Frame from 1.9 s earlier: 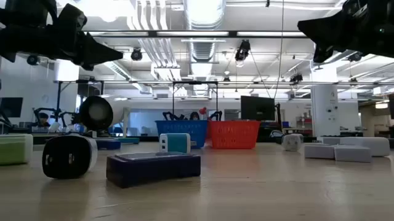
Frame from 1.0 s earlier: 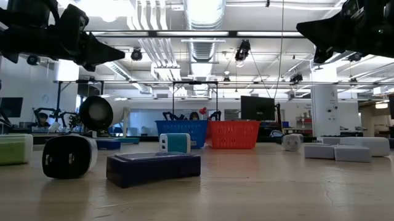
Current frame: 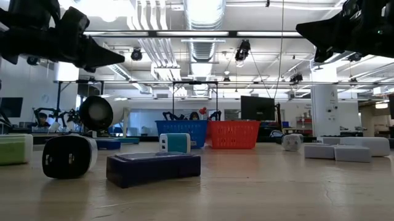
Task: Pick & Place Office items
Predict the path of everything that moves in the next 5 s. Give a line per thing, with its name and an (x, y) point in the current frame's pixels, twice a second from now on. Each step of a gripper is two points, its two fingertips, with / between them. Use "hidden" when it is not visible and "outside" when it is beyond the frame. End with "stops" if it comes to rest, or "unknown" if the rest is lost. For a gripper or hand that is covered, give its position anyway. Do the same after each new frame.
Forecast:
small white charger: (329, 141) (329, 141) (329, 141) (329, 141) (329, 141) (329, 141) (329, 141) (329, 141) (330, 141) (303, 106) (255, 48)
robot's left gripper: (125, 58)/(125, 58) (123, 65)/(123, 65) (121, 70)/(121, 70) (122, 63)/(122, 62) (122, 65)/(121, 64) stops
robot's right gripper: (294, 29)/(294, 29) (282, 42)/(282, 42) (280, 22)/(280, 22) (303, 59)/(303, 59) (325, 95)/(324, 95) (332, 120)/(328, 120) (334, 133)/(329, 131) (335, 144)/(329, 142) (333, 148)/(329, 148) (320, 127)/(319, 128) (251, 43)/(250, 50)

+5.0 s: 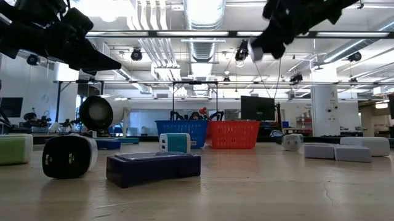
small white charger: (255, 48) (273, 38) (288, 40) (296, 45) (292, 59) (265, 71) (237, 95) hidden hidden hidden hidden
robot's right gripper: (251, 43)/(250, 50) (271, 28)/(268, 34) (288, 42)/(285, 48) (294, 37)/(291, 43) (287, 54)/(287, 59) (260, 70)/(262, 73) (229, 96)/(232, 97) (221, 126)/(224, 125) (222, 134)/(223, 133) (221, 134)/(224, 132) (215, 63)/(216, 67)

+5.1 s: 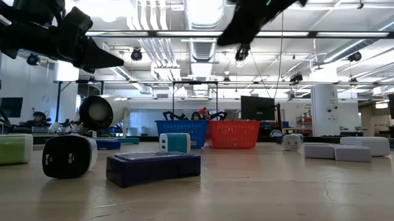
small blue box: (106, 144) (106, 144) (106, 144) (106, 144) (106, 144) (106, 144) (106, 144) (106, 144) (106, 144) (106, 133) (109, 86)
robot's left gripper: (124, 63)/(124, 63) (124, 64)/(124, 64) (124, 64)/(124, 64) (122, 71)/(122, 71) (121, 69)/(121, 69) (118, 86)/(118, 86) (115, 122)/(100, 122) (115, 142)/(97, 145) (111, 152)/(96, 154) (117, 131)/(106, 131) (135, 56)/(128, 51)
robot's right gripper: (218, 39)/(219, 43) outside (291, 5)/(290, 6) (296, 8)/(296, 8) (298, 22)/(298, 22) (297, 25)/(297, 25) (297, 25)/(297, 25) (296, 26)/(296, 26) (296, 26)/(296, 26) (295, 28)/(295, 28) (295, 30)/(295, 30)

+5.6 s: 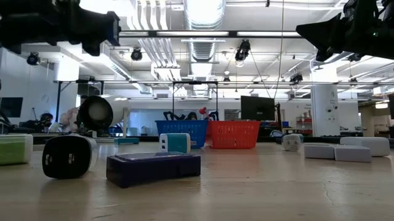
small blue box: (113, 29) (105, 45) (106, 45) (130, 18) hidden hidden hidden hidden hidden hidden hidden
robot's left gripper: (119, 28)/(114, 20) (112, 45)/(107, 38) (112, 44)/(108, 38) (132, 6)/outside (179, 43)/(180, 40) (192, 112)/(193, 111) (188, 136)/(189, 137) (187, 138)/(189, 138) (187, 87)/(187, 83) (149, 20)/(149, 19) (125, 22)/(125, 22)

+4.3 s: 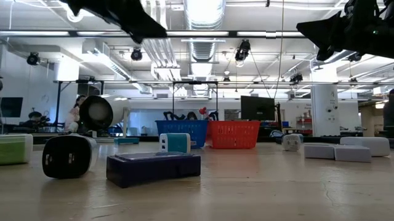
large rounded white charger: (364, 147) (364, 147) (364, 147) (364, 147) (364, 147) (364, 147) (364, 147) (364, 147) (364, 147) (366, 147) (357, 128)
robot's left gripper: (165, 33)/(164, 30) (131, 22)/(131, 22) (122, 31)/(122, 31) (120, 46)/(120, 45) (121, 50)/(120, 50) (120, 52)/(120, 52) (120, 54)/(120, 54) stops
robot's right gripper: (295, 27)/(295, 27) (295, 28)/(295, 28) (293, 32)/(293, 32) (291, 36)/(291, 36) (277, 32)/(277, 32) (268, 45)/(268, 45) (318, 57)/(306, 66) (359, 100)/(333, 105) (384, 138)/(351, 136) (385, 158)/(353, 153) (374, 130)/(354, 133)

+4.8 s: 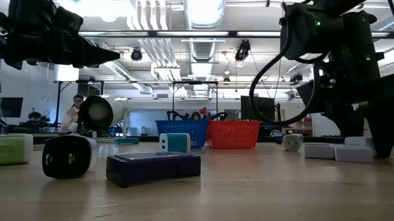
large rounded white charger: (369, 147) (339, 101) (310, 55) (289, 18) (302, 20) (306, 31) (295, 39) (252, 57) (223, 84) (224, 118) (228, 126)
robot's right gripper: (390, 156)/(367, 154) (309, 73)/(298, 79) (278, 13)/(274, 20) (282, 17)/(279, 24) (297, 17)/(293, 24) (299, 32)/(296, 37) (298, 23)/(294, 30) (246, 34)/(246, 40) (217, 94)/(220, 93) (219, 120)/(222, 117) (223, 127)/(225, 125)

